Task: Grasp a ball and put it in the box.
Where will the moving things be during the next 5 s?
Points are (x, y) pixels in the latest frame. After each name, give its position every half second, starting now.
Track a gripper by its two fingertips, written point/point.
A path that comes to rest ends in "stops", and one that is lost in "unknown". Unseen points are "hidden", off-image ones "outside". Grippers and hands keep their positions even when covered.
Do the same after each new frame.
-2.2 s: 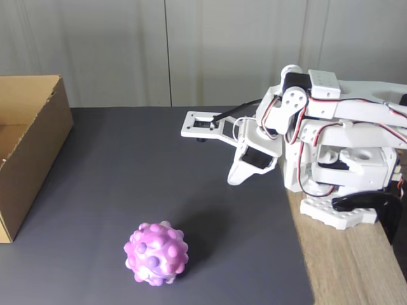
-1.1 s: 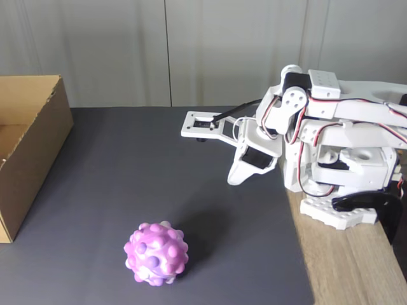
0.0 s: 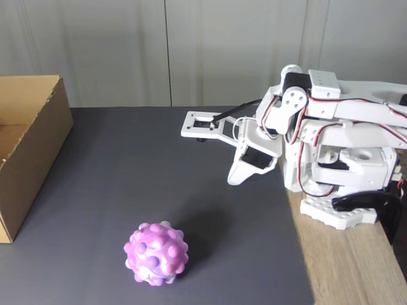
pink and purple bumpy ball: (156, 254) (156, 254) (156, 254) (156, 254) (156, 254) (156, 254) (156, 254) (156, 254) (156, 253) (150, 244) (121, 190)
gripper: (146, 102)/(146, 102) (146, 102)/(146, 102) (147, 102)/(147, 102) (138, 95)/(140, 99) (133, 66)/(133, 66) (69, 56)/(69, 56) (44, 113)/(49, 135) (38, 124)/(56, 174) (29, 158)/(52, 200) (27, 164)/(37, 184) (16, 66)/(21, 88)

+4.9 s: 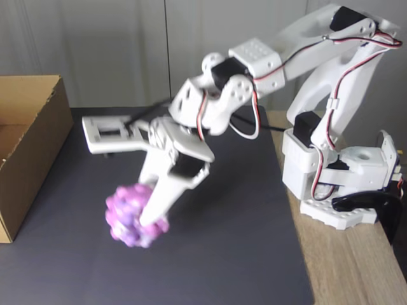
pink and purple bumpy ball: (137, 215) (78, 118) (21, 48) (0, 39) hidden hidden (16, 135) (4, 134) (0, 133) stops
gripper: (26, 108)/(33, 128) outside outside outside outside outside outside outside outside outside outside

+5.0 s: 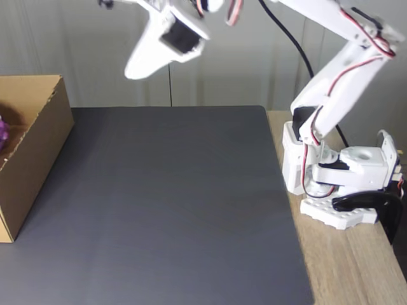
gripper: outside outside (121, 9)/(121, 9) (134, 10)/(134, 10) (143, 32)/(143, 32) (142, 70)/(142, 70) (146, 102)/(146, 102) stops

